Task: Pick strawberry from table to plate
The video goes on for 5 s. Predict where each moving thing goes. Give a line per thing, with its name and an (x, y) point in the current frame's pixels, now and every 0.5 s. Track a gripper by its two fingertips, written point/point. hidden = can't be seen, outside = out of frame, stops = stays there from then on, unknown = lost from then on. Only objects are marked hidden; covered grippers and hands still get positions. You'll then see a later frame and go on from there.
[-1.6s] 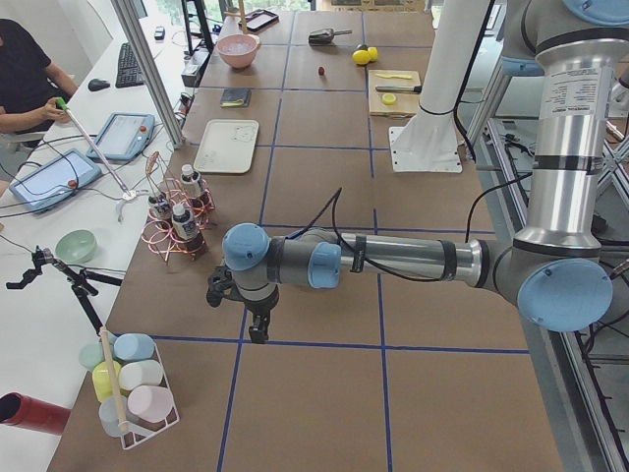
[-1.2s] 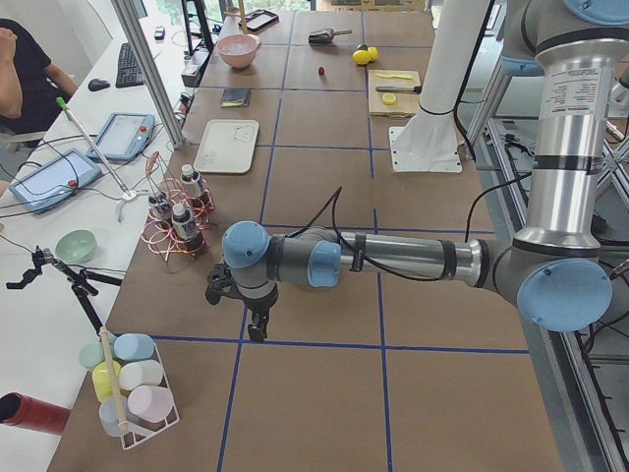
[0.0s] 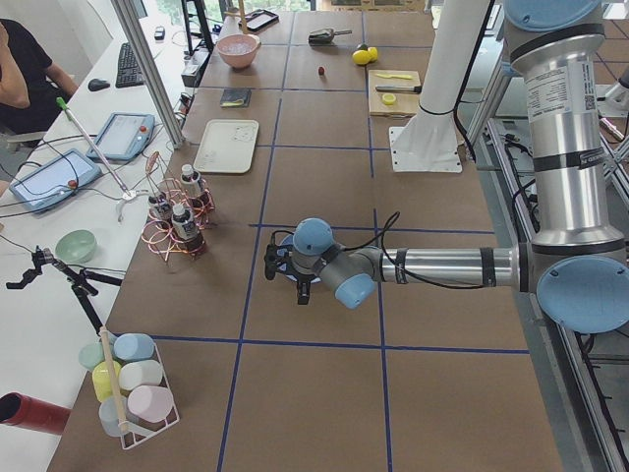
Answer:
blue plate: (308, 257) (308, 257) (308, 257) (308, 256) (308, 255) (307, 253) (302, 241) (284, 206) (303, 164) (317, 136) (317, 141)
robot's left gripper: (304, 297)/(305, 268) (307, 300)/(309, 273) (306, 298)/(307, 275) (306, 295)/(307, 277) (306, 287)/(307, 282) (308, 279)/(308, 276) (303, 260)/(303, 259) (283, 211)/(283, 209) (311, 158)/(310, 157) (328, 151)/(327, 149) (326, 155)/(325, 154)

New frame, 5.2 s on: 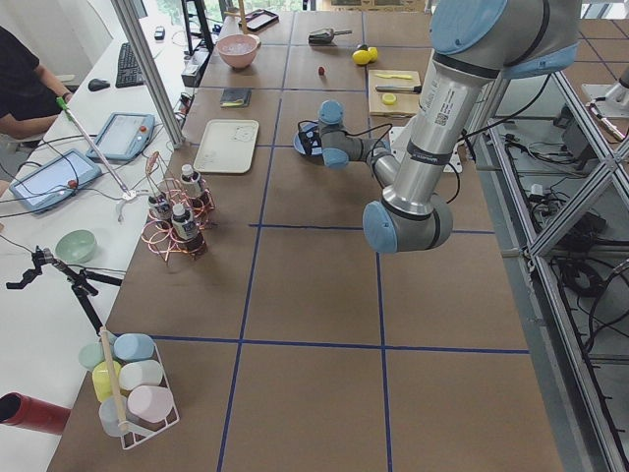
robot's left gripper: (325, 156)/(325, 155) (324, 158)/(323, 157) (320, 165)/(316, 152) (309, 165)/(304, 144) (294, 160)/(290, 138) (286, 160)/(283, 138) (285, 161)/(281, 139) (284, 163)/(280, 141) (284, 164)/(280, 142) (283, 164)/(279, 142) (273, 169)/(270, 146)
robot's right gripper: (305, 12)/(305, 7) (305, 13)/(305, 7) (305, 13)/(305, 8) (304, 24)/(304, 19) (310, 49)/(310, 42) (318, 67)/(318, 59) (320, 74)/(320, 65) (320, 76)/(320, 68) (321, 75)/(320, 70) (320, 74)/(320, 71) (312, 71)/(312, 68)

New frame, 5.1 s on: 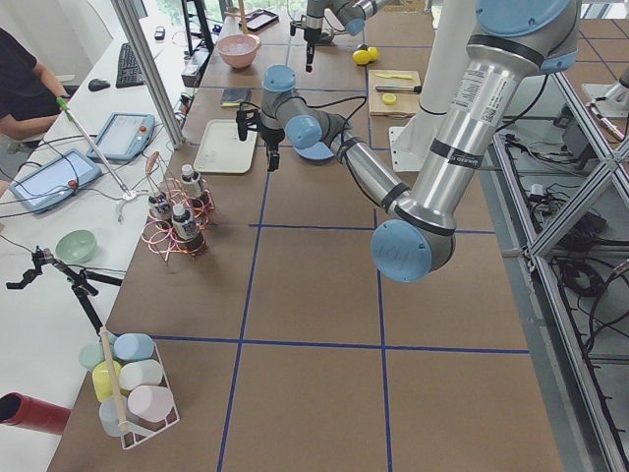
red strawberry: (309, 68) (306, 88) (305, 110) (309, 132) (312, 136) (314, 140) stops
robot's left gripper: (271, 171)/(268, 148) (257, 205)/(261, 182) (239, 248)/(249, 225) (237, 264)/(248, 240) (236, 266)/(247, 242) (235, 267)/(246, 242) (237, 272)/(247, 247) (237, 295)/(249, 266) (252, 328)/(261, 295) (256, 335)/(264, 301) (255, 333)/(263, 299)
robot's right gripper: (309, 72)/(309, 69) (301, 87)/(302, 84) (303, 113)/(303, 109) (308, 136)/(309, 132) (314, 147)/(314, 142) (315, 148)/(315, 140) (305, 117)/(306, 104) (296, 67)/(295, 55) (296, 30)/(294, 21) (307, 11)/(306, 3) (313, 9)/(312, 2)

